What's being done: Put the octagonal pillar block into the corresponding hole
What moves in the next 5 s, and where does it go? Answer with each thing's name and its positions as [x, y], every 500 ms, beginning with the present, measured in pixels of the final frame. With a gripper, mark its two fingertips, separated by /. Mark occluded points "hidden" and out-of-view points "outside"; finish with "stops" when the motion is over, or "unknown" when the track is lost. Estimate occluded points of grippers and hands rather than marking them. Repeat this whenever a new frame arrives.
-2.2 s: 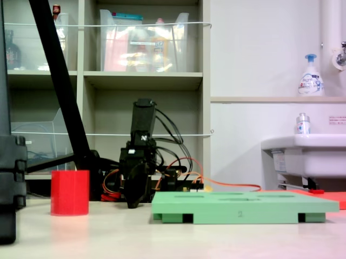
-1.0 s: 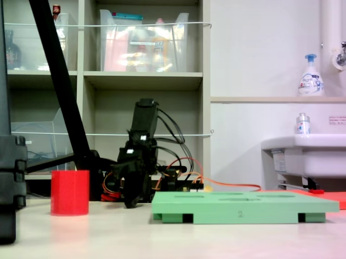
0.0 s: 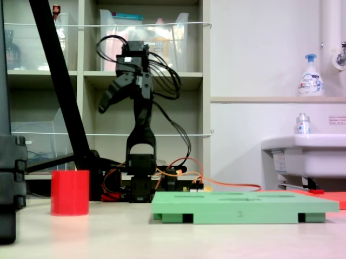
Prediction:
red octagonal pillar block: [70, 193] [70, 193] [70, 193] [70, 193] [70, 193] [70, 193] [72, 191] [100, 182] [169, 163] [218, 161] [254, 169]
black robot gripper: [101, 112]/[142, 122] [84, 123]/[132, 137] [67, 134]/[122, 151] [49, 145]/[112, 166] [31, 166]/[103, 186] [36, 182]/[96, 192] [45, 181]/[97, 188] [79, 171]/[125, 177] [150, 155]/[192, 157] [199, 156]/[239, 151] [233, 169]/[272, 155]

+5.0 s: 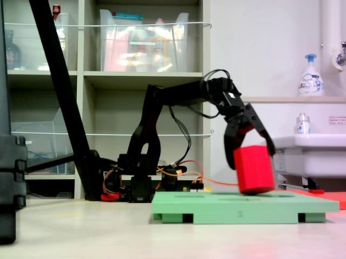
red octagonal pillar block: [254, 169] [270, 172] [271, 173] [272, 175] [274, 180] [276, 187] [277, 193] stops
black robot gripper: [233, 169]/[272, 155] [249, 174]/[288, 156] [248, 174]/[289, 158] [249, 175]/[290, 162] [251, 180]/[293, 168] [254, 182]/[296, 172] [251, 182]/[299, 176] [232, 130]/[272, 132] [172, 74]/[183, 93] [99, 115]/[118, 151] [118, 161]/[129, 179]

